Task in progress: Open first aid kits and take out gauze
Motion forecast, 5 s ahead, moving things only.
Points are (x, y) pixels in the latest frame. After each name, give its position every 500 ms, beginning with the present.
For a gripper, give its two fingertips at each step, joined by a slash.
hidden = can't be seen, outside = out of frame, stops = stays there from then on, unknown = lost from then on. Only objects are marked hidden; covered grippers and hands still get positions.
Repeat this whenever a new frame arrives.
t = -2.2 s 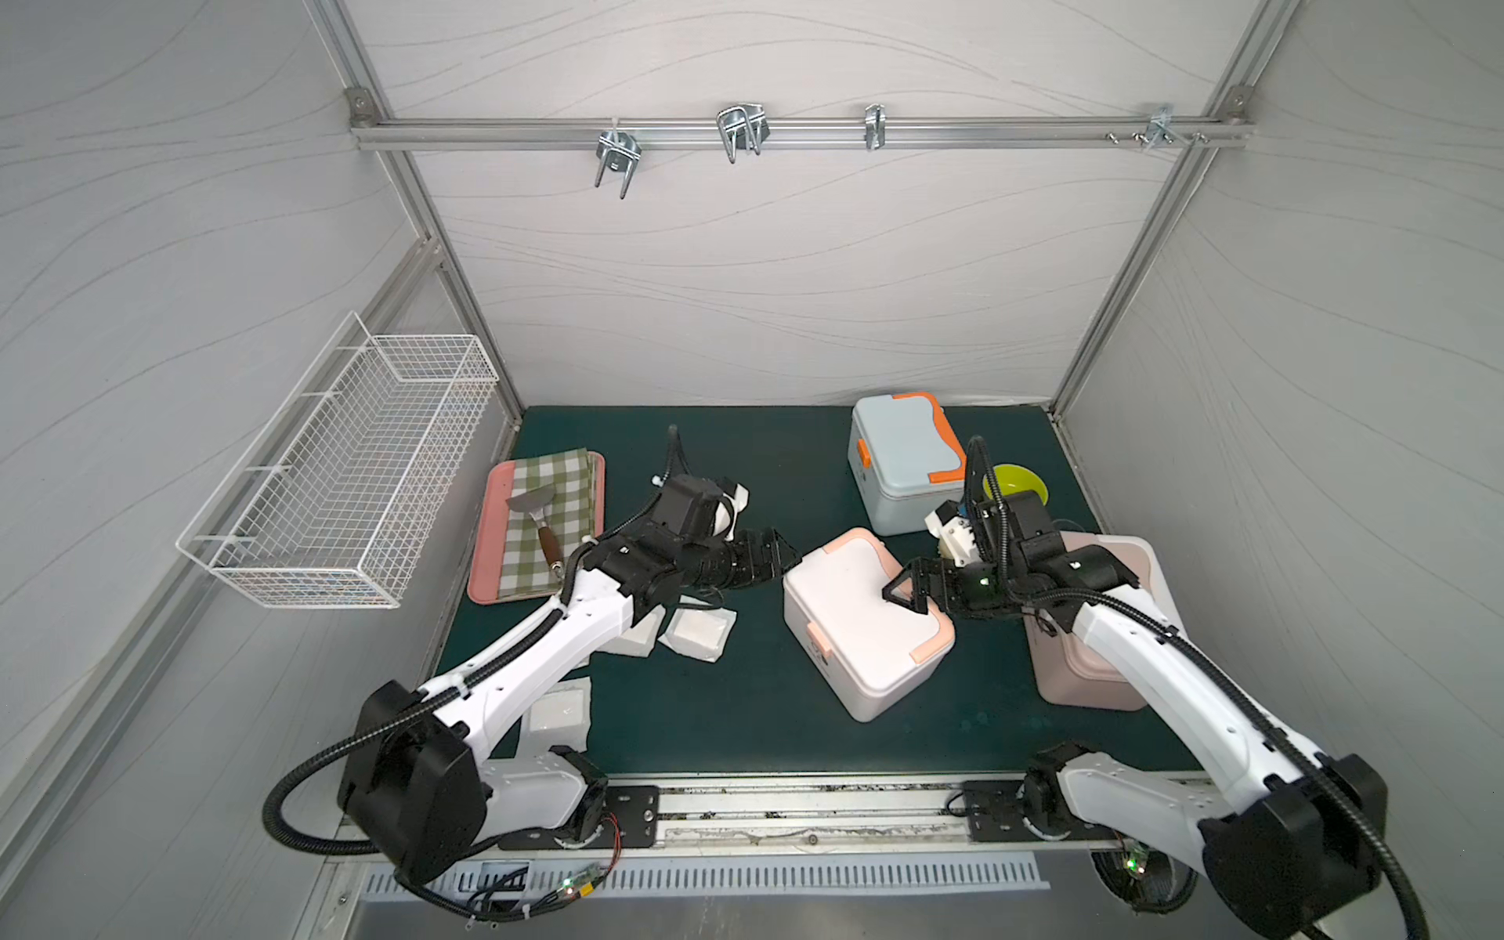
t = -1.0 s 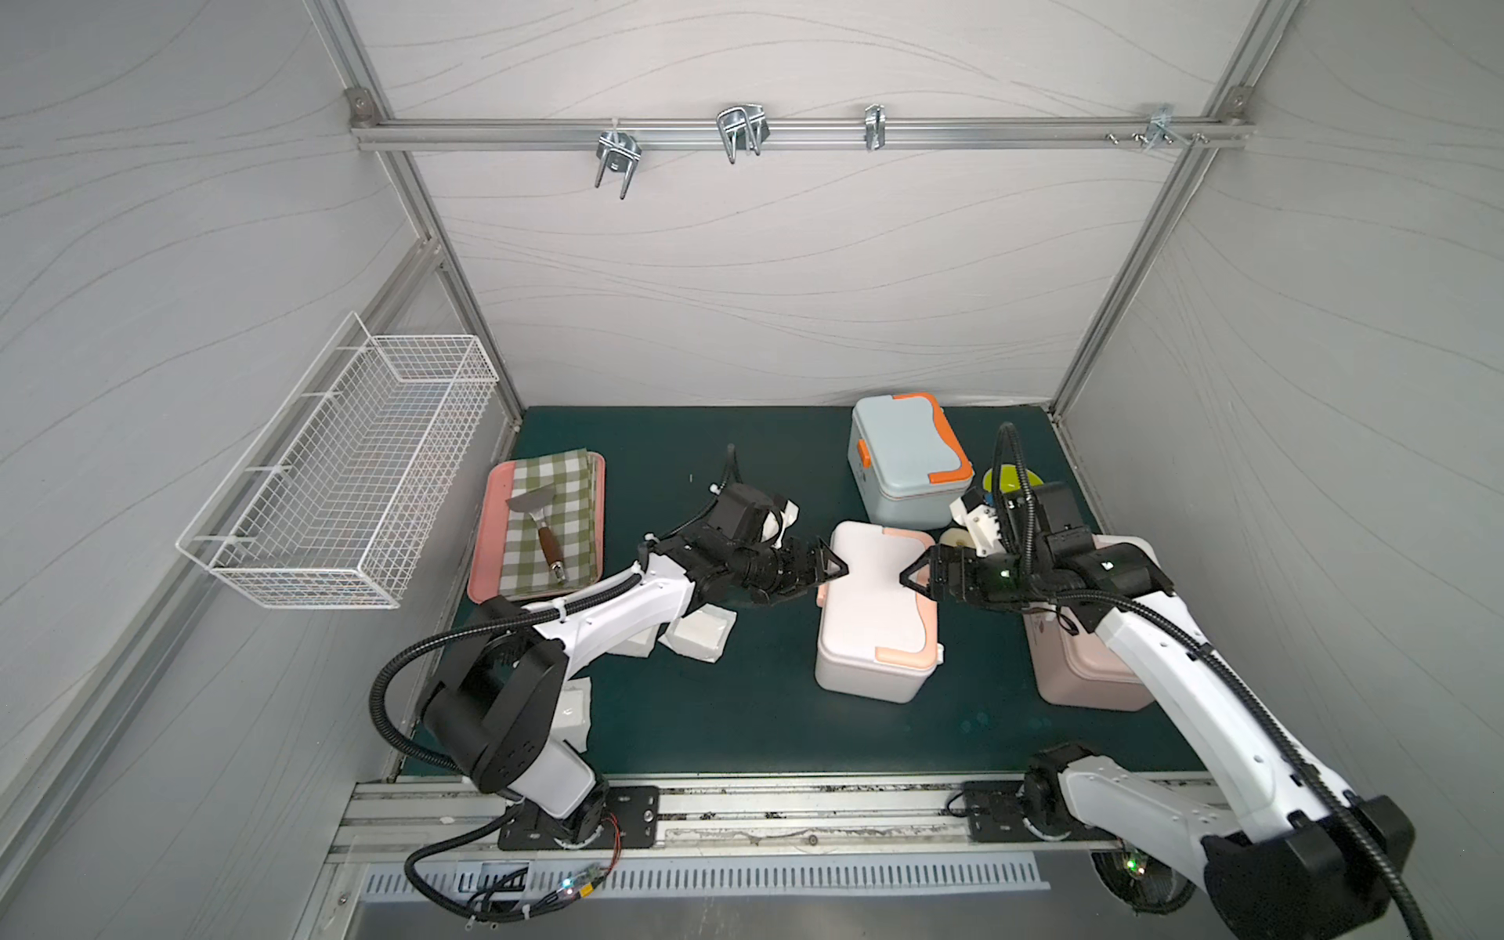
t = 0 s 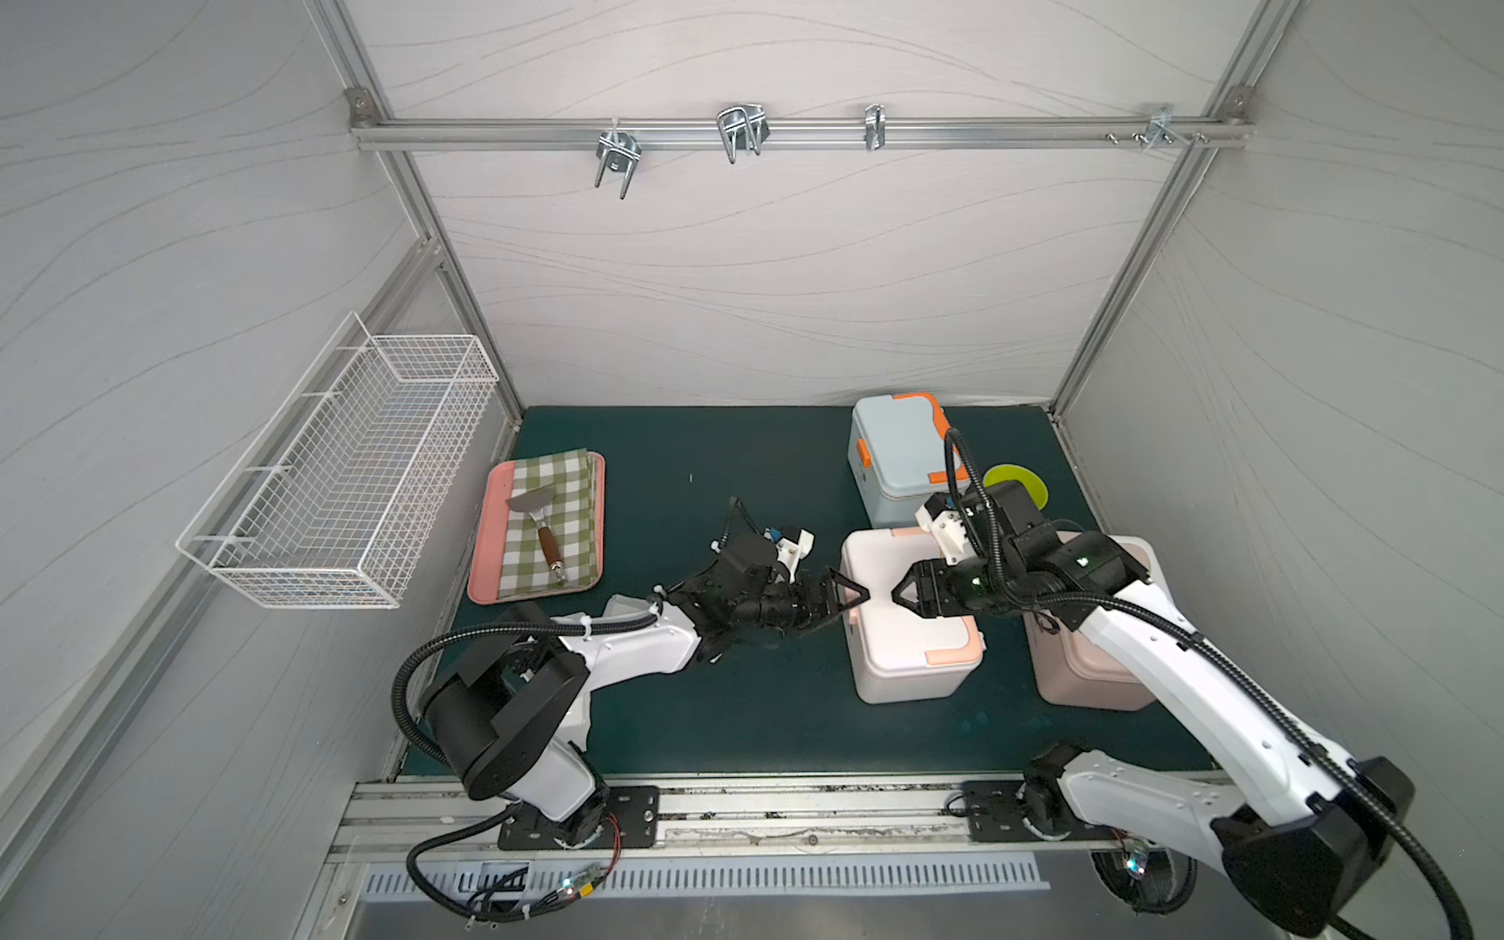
left gripper: (860, 585)/(872, 597) (860, 580)/(862, 594) (860, 574)/(852, 590) (862, 580)/(851, 598) (858, 584)/(848, 603) (854, 582)/(844, 598) (857, 595)/(846, 613) stops
right gripper: (891, 597)/(905, 583) (887, 598)/(900, 583) (884, 599)/(896, 583) (880, 598)/(892, 583) (876, 596)/(888, 581) (872, 593)/(884, 579) (876, 602)/(888, 586) (870, 606)/(884, 590) (868, 602)/(882, 588) (895, 599)/(907, 584) (926, 595)/(936, 581)

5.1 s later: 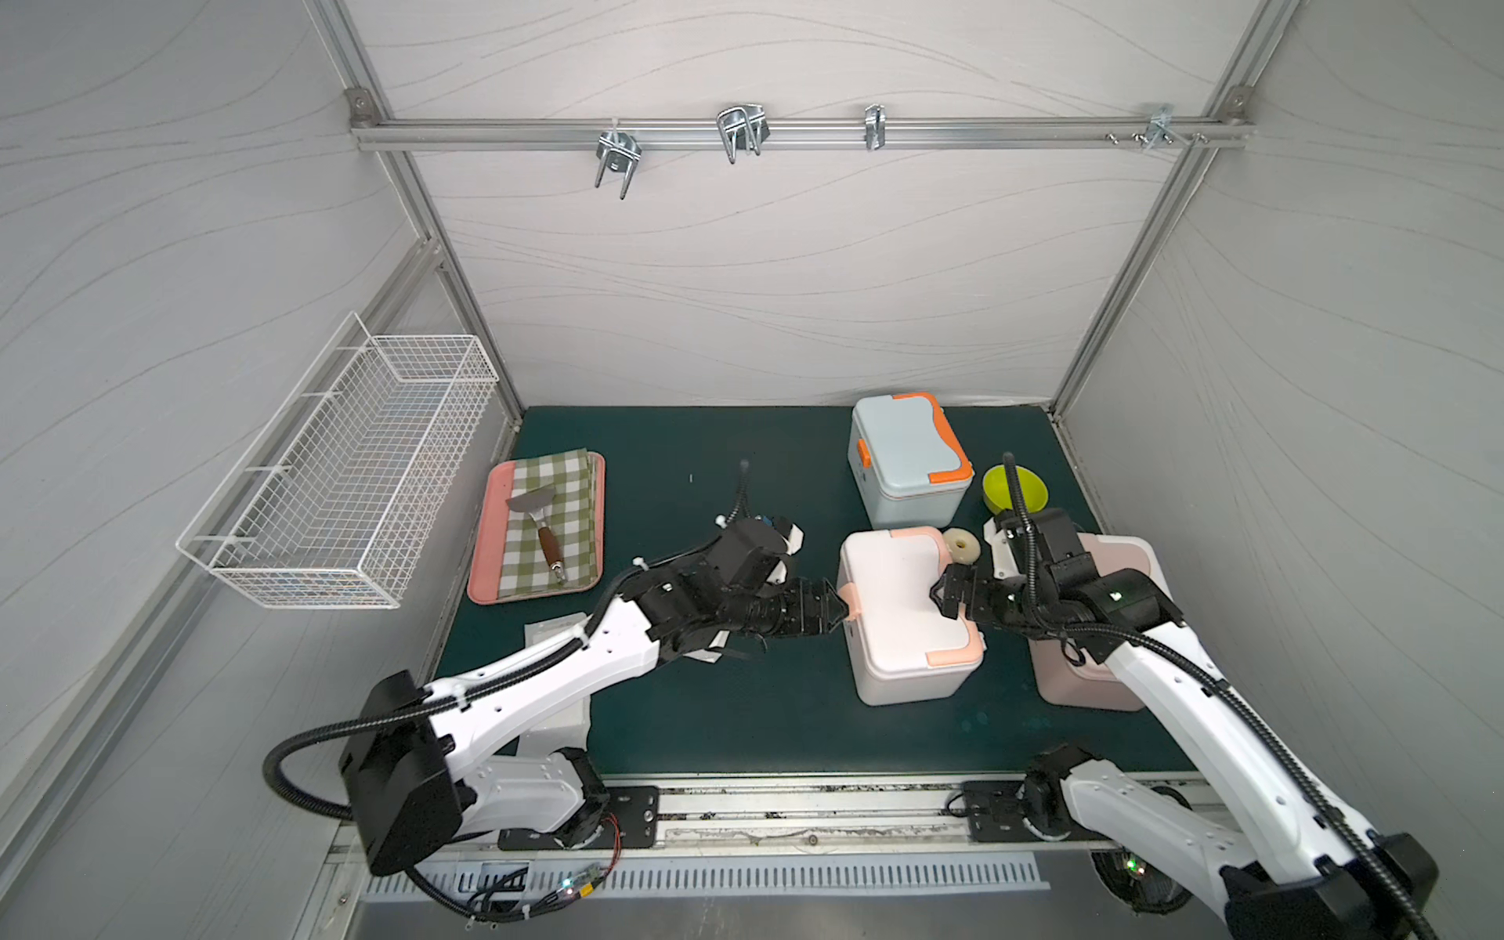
white first aid kit with peach latch: (909, 616) (909, 616) (909, 616) (909, 616) (909, 616) (902, 616) (897, 616) (893, 616) (881, 616) (860, 611) (848, 601)
left gripper: (844, 597)/(844, 618) (857, 602)/(857, 625) (855, 603)/(855, 625) (838, 600)/(838, 619) (822, 598)/(822, 618) (825, 593)/(827, 614) (830, 589)/(830, 608) (818, 585)/(815, 599) (818, 590)/(818, 599) (813, 571)/(818, 580) (816, 568)/(823, 581)
right gripper: (931, 595)/(940, 580) (926, 600)/(937, 585) (922, 602)/(934, 588) (919, 604)/(931, 590) (916, 604)/(929, 590) (913, 605)/(927, 591) (909, 607)/(923, 593) (907, 609)/(921, 595) (900, 609)/(914, 595) (888, 592)/(902, 578) (874, 565)/(888, 553)

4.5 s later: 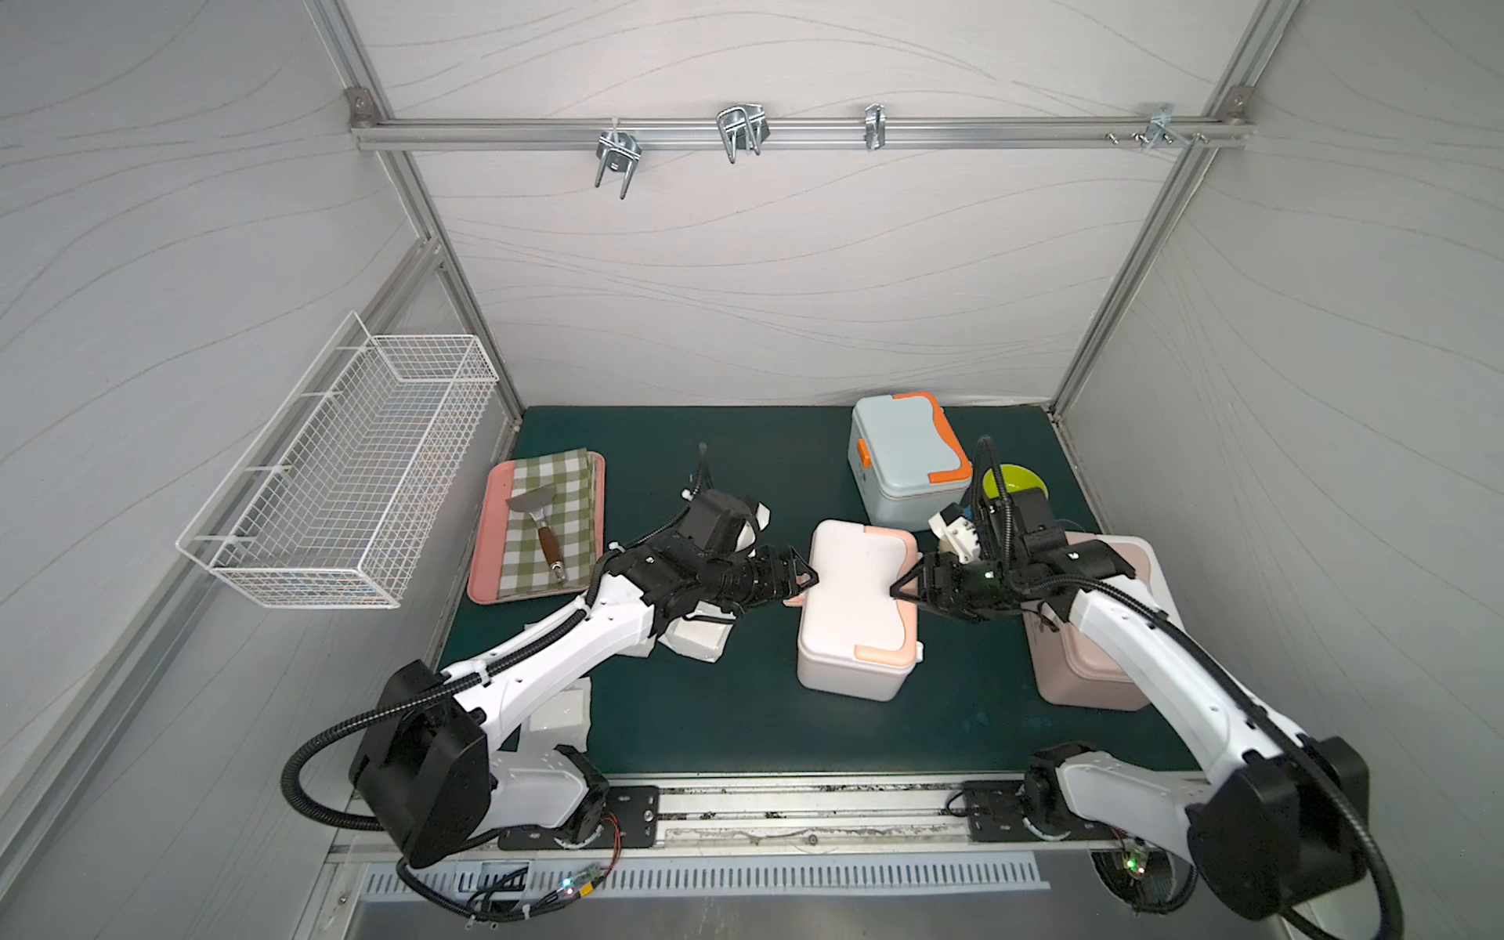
white first aid kit with peach latch: (860, 611) (848, 601) (848, 599) (834, 597) (834, 592) (846, 596) (858, 600) (865, 602) (881, 597) stops
left gripper: (813, 571)/(818, 580) (816, 568)/(823, 581) (820, 559)/(827, 571) (825, 543)/(834, 555) (839, 531)/(846, 543) (891, 536)/(894, 550) (943, 541)/(942, 557) (963, 548)/(961, 566) (846, 526)/(853, 540) (830, 548)/(830, 559) (825, 541)/(825, 549)
right gripper: (888, 592)/(902, 578) (874, 565)/(888, 553) (872, 571)/(888, 557) (858, 585)/(874, 569) (884, 573)/(898, 562) (913, 551)/(926, 539) (942, 528)/(955, 517) (947, 524)/(961, 515) (954, 555)/(973, 543) (947, 552)/(968, 540) (959, 547)/(980, 535)

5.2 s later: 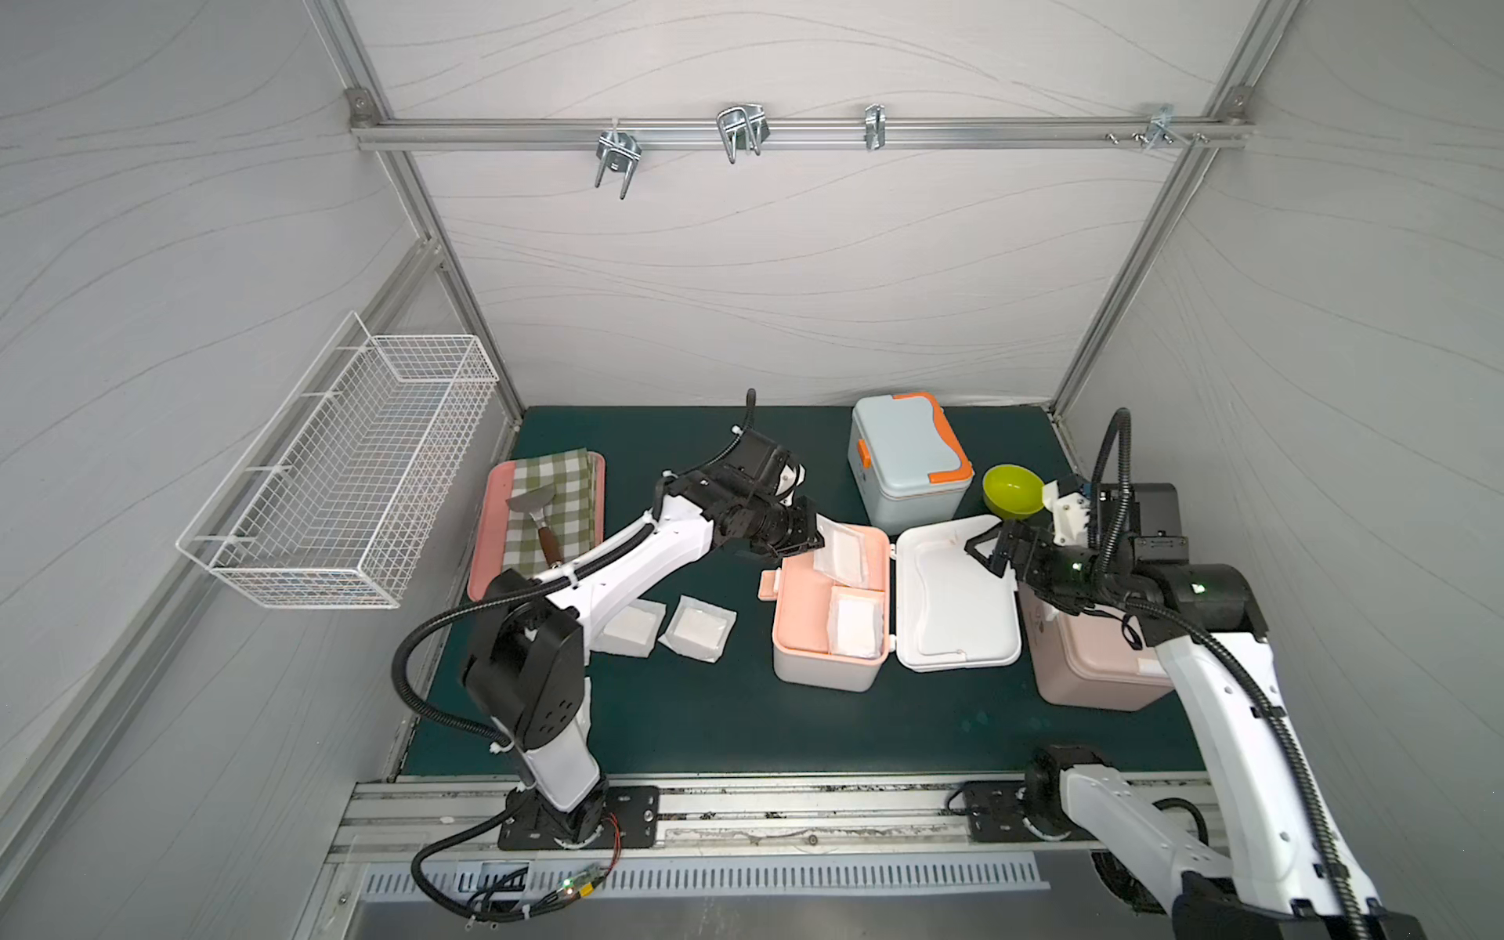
white gauze packet: (839, 552) (771, 545) (664, 612) (614, 665) (616, 683) stops
left gripper: (823, 538)/(823, 545) (753, 540)/(753, 547) (653, 607)/(653, 616) (611, 660)/(610, 669) (616, 678)/(613, 691) (623, 678)/(615, 703) (662, 629)/(650, 654) (745, 589)/(735, 614) (833, 595)/(826, 618) (847, 604)/(840, 617) (833, 589)/(831, 597)
right gripper: (963, 545)/(985, 533) (907, 565)/(928, 552) (847, 599)/(870, 582) (834, 609)/(858, 590) (834, 609)/(858, 590) (836, 610)/(858, 592) (883, 595)/(903, 586) (925, 586)/(944, 580) (927, 595)/(946, 583) (914, 603)/(934, 590) (901, 600)/(924, 587)

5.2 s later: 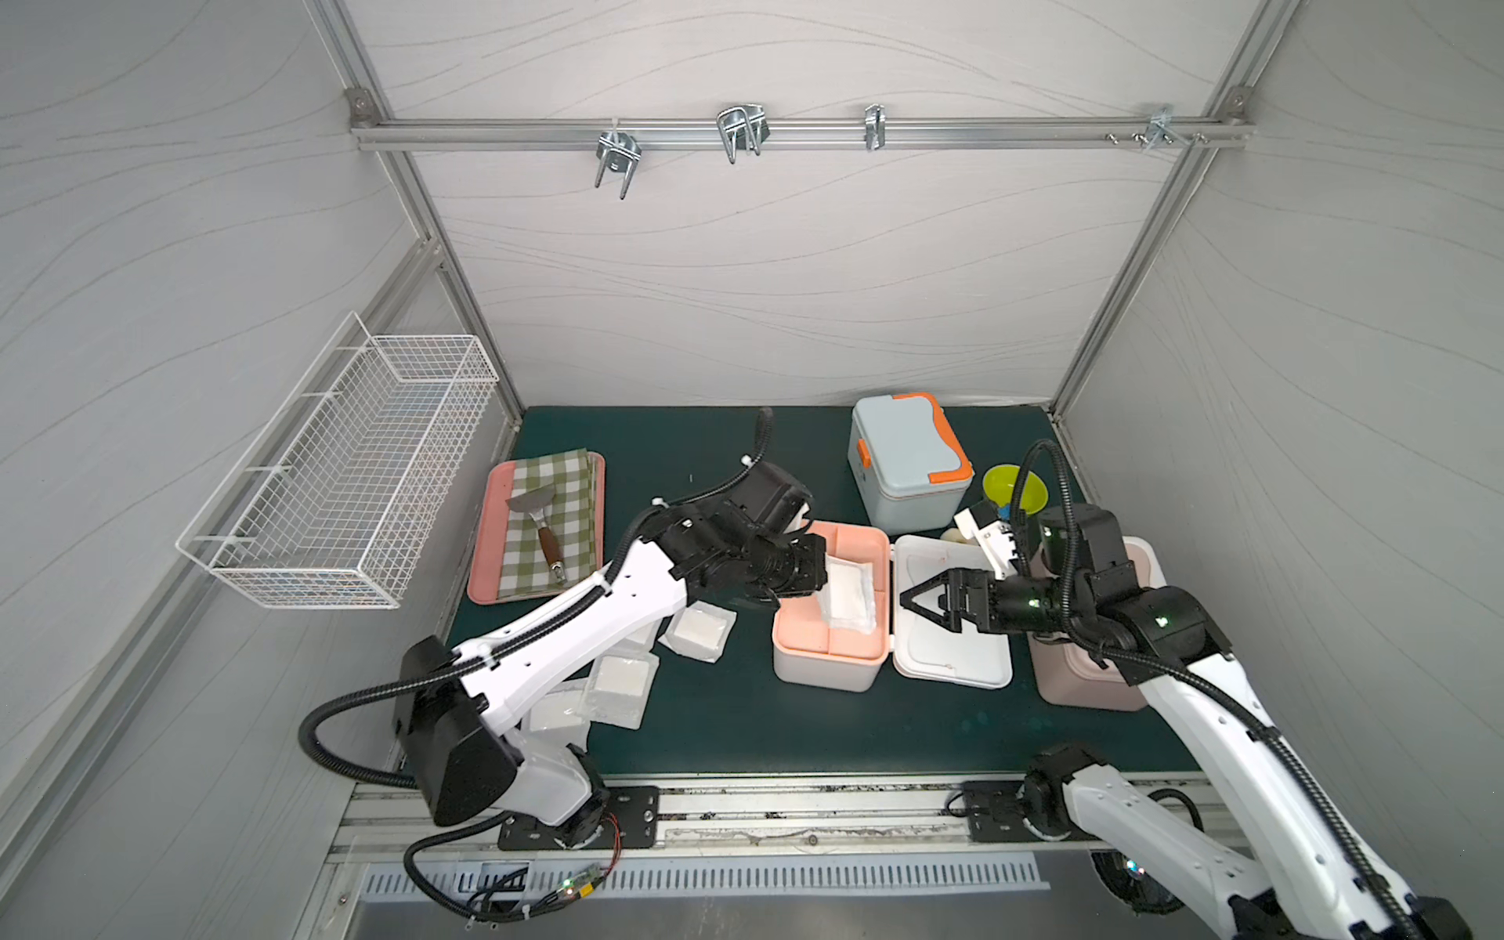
white gauze packet: (848, 592) (745, 602) (721, 638) (698, 674) (692, 681) stops
left gripper: (825, 576)/(825, 585) (729, 590)/(726, 599) (708, 630)/(705, 640) (688, 671)/(683, 680) (684, 676)/(674, 693) (678, 683)/(662, 717) (697, 638)/(678, 673) (767, 595)/(762, 620) (816, 599)/(823, 619) (828, 622)/(836, 639) (798, 618)/(801, 634)
right gripper: (898, 599)/(921, 585) (851, 627)/(874, 613) (844, 633)/(868, 618) (838, 638)/(861, 622) (838, 639)/(862, 623) (843, 638)/(865, 623) (888, 606)/(908, 597) (895, 578)/(913, 568) (859, 569)/(871, 555) (834, 570)/(840, 554) (817, 584)/(822, 568)

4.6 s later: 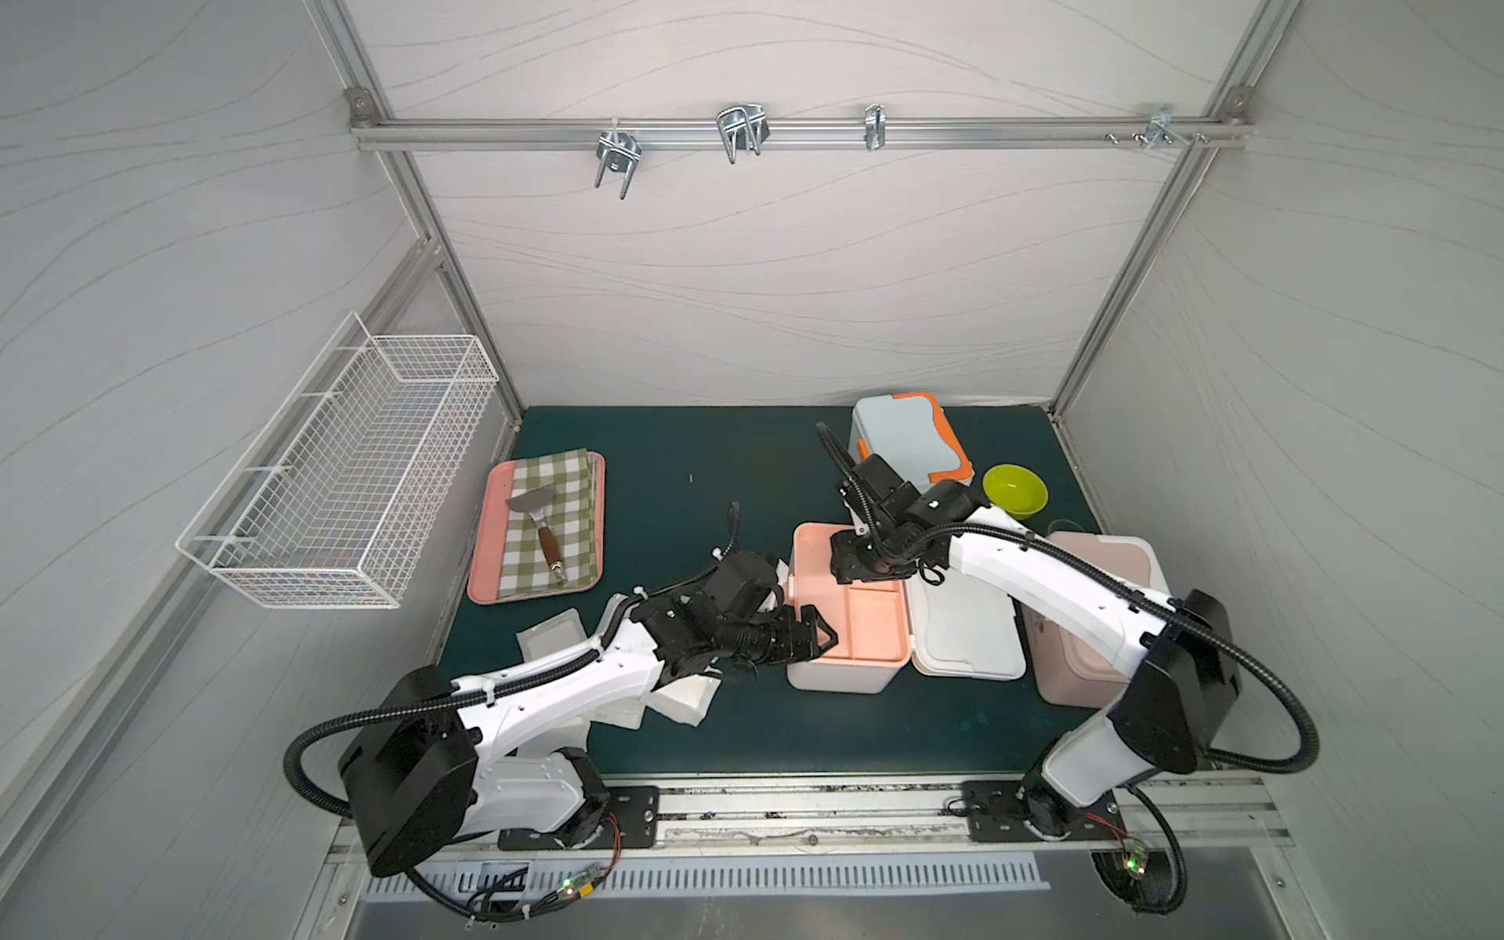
peach divided tray: (848, 595) (839, 597) (839, 597) (838, 595) (837, 594) (858, 584) (952, 547) (954, 544) (891, 568) (833, 591) (832, 592)
left gripper: (830, 627)/(837, 644) (790, 616)/(792, 632) (785, 613)/(785, 630) (781, 613)/(780, 630) (777, 612)/(775, 630) (764, 608)/(760, 631) (724, 595)/(714, 633) (722, 585)/(714, 622) (741, 593)/(737, 623) (750, 607)/(747, 630) (733, 611)/(731, 634)
right gripper: (832, 571)/(837, 555) (813, 587)/(818, 571) (808, 585)/(820, 578) (806, 584)/(817, 577) (803, 583)/(813, 576) (828, 577)/(837, 569) (945, 549)/(950, 538) (952, 546)/(956, 533) (878, 560)/(884, 547) (807, 574)/(815, 563) (801, 576)/(811, 566)

